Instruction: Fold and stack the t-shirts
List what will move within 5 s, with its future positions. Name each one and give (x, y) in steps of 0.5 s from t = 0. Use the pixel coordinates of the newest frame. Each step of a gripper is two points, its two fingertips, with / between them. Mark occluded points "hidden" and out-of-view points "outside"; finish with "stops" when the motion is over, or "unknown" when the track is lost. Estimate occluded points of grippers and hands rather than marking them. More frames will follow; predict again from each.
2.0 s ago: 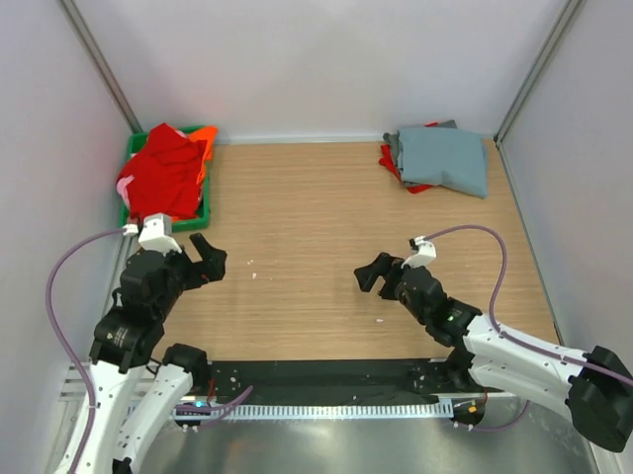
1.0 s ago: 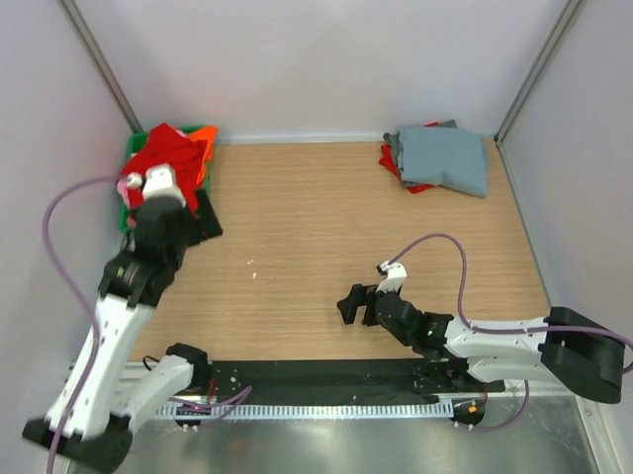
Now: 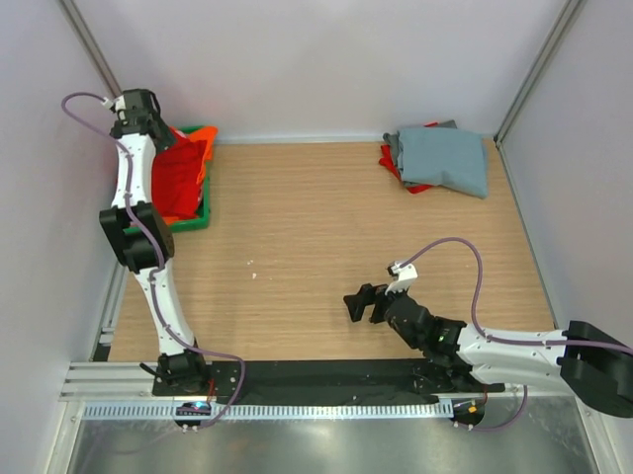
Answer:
red t-shirt: (163, 176) (163, 176) (181, 183) (280, 221) (322, 240) (322, 240) (322, 240) (345, 267) (346, 284) stops
robot's left gripper: (144, 162)/(167, 147) (160, 160)/(173, 151) (175, 138)/(175, 138) (243, 179)/(281, 173) (227, 253)/(264, 251) (238, 290)/(272, 282) (262, 273)/(277, 270) (305, 296)/(305, 296) (285, 307)/(321, 303) (195, 289)/(226, 283) (200, 288)/(237, 285)
robot's right gripper: (345, 297)/(374, 291) (346, 295)/(375, 289) (347, 293)/(376, 288) (366, 263)/(396, 268) (381, 255)/(417, 263) (345, 270)/(379, 274) (361, 279)/(396, 283) (384, 257)/(419, 264) (345, 267)/(378, 264) (311, 259)/(331, 255) (316, 256)/(328, 253)

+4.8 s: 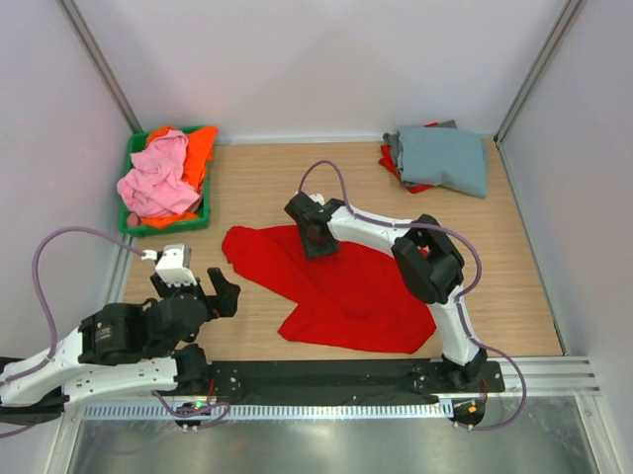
red t-shirt: (346, 285) (347, 285) (347, 284) (347, 284) (347, 284) (347, 284) (347, 284) (347, 284) (350, 283) (367, 285) (397, 294)
robot's left gripper: (202, 288)/(238, 286) (198, 287)/(233, 284) (199, 287)/(234, 284) (199, 287)/(234, 284) (199, 287)/(235, 284) (199, 287)/(235, 285) (199, 287)/(235, 284) (199, 287)/(236, 284) (198, 287)/(235, 284) (209, 285)/(249, 283) (242, 263)/(278, 258)
robot's right gripper: (314, 258)/(327, 254) (324, 253)/(327, 253) (324, 254)/(333, 252) (327, 254)/(335, 252) (326, 250)/(335, 248) (328, 253)/(336, 251) (328, 254)/(335, 252) (331, 254)/(331, 254) (366, 210)/(366, 210) (485, 228)/(485, 228) (498, 236)/(498, 236)

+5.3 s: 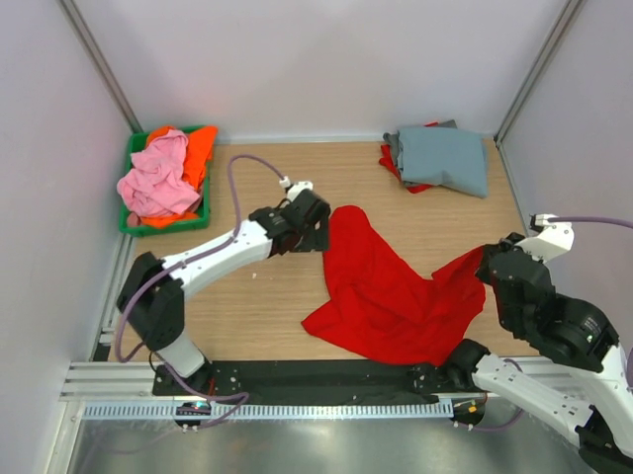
red t-shirt: (393, 296) (393, 296) (394, 296) (393, 297) (385, 298) (367, 297) (359, 300) (354, 302) (354, 302) (359, 293) (377, 274)
robot's left gripper: (291, 244)/(322, 244) (336, 238)/(358, 241) (350, 244)/(371, 249) (351, 248)/(351, 248) (309, 242)/(310, 242) (227, 312)/(263, 306) (266, 233)/(296, 230) (278, 226)/(300, 225) (296, 223)/(298, 223) (290, 213)/(290, 213) (239, 186)/(239, 186)
robot's right gripper: (486, 246)/(486, 246) (495, 248)/(495, 248) (495, 250)/(495, 250) (496, 251)/(496, 251) (497, 250)/(497, 250) (484, 250)/(484, 250) (465, 248)/(465, 248) (460, 251)/(460, 251) (460, 251)/(460, 251) (464, 244)/(464, 244) (536, 197)/(536, 197)

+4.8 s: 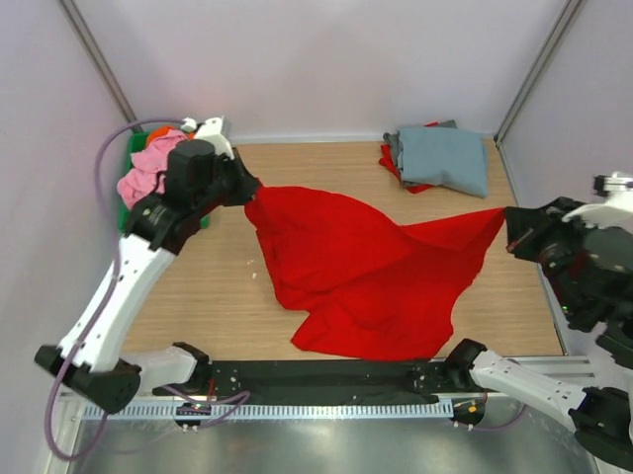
red t-shirt: (369, 273) (395, 277) (368, 299) (364, 301) (345, 276) (333, 260) (333, 260) (333, 260) (336, 271) (336, 288) (332, 294)
robot's left gripper: (259, 183)/(259, 183) (192, 207)/(192, 207) (152, 249)/(152, 249) (197, 181)/(197, 181) (227, 163)/(245, 157) (212, 167)/(245, 155) (225, 270)/(254, 259) (233, 261)/(260, 251) (249, 294)/(274, 287) (260, 345)/(287, 339) (223, 291)/(262, 288)
robot's right gripper: (506, 206)/(506, 206) (578, 195)/(578, 195) outside (554, 99)/(554, 99) (364, 152)/(393, 144) (382, 123)/(421, 126) (376, 234)/(409, 237) (360, 204)/(388, 206) (348, 249)/(375, 249) (358, 286)/(388, 287) (375, 217)/(400, 221)

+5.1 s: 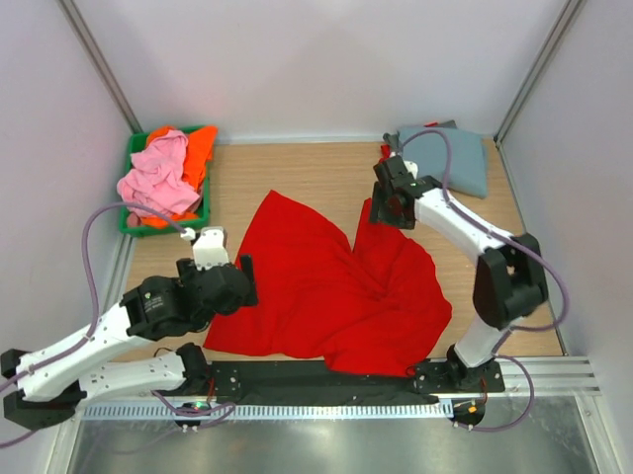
red t-shirt: (332, 294) (332, 294) (332, 294) (332, 294) (332, 294) (330, 295) (329, 291) (336, 259) (407, 274) (387, 289) (348, 259)
robot's left gripper: (213, 285)/(253, 283) (215, 280)/(253, 280) (216, 278)/(254, 279) (218, 276)/(256, 275) (257, 208)/(285, 202) (264, 197)/(285, 193) (274, 197)/(274, 197) (230, 149)/(230, 149) (172, 209)/(172, 209) (119, 250)/(119, 250) (180, 128)/(180, 128)
robot's right gripper: (376, 223)/(397, 226) (377, 232)/(393, 235) (377, 234)/(387, 235) (381, 234)/(381, 234) (380, 217)/(380, 217) (385, 233)/(385, 233) (387, 232)/(387, 232) (455, 155)/(455, 155) (610, 227)/(610, 227) outside (530, 43)/(530, 43)

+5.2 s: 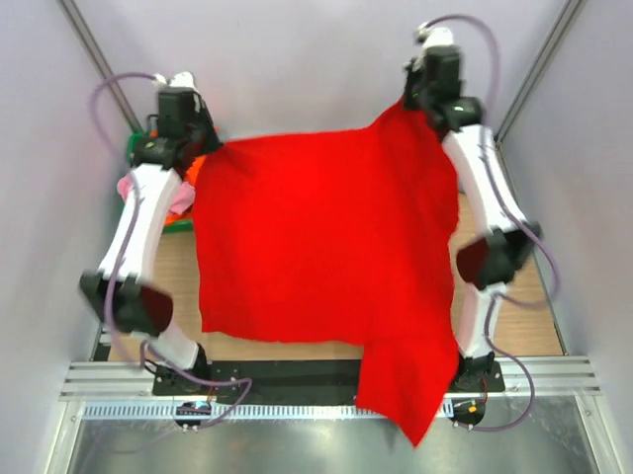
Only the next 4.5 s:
red t-shirt: (334, 248) (346, 262) stops
robot's left gripper: (215, 140)/(215, 140) (216, 180)/(242, 169) (233, 258)/(260, 250) (236, 295)/(263, 287) (234, 298)/(261, 290) (230, 305)/(255, 295) (230, 335)/(252, 325) (230, 339)/(248, 330) (238, 332)/(238, 332) (237, 325)/(237, 325)
robot's right gripper: (407, 93)/(407, 93) (370, 159)/(399, 155) (406, 177)/(443, 183) (377, 350)/(403, 347) (386, 374)/(406, 372) (400, 373)/(401, 373) (396, 371)/(397, 371) (396, 371)/(397, 371) (395, 369)/(396, 369) (387, 365)/(387, 365)

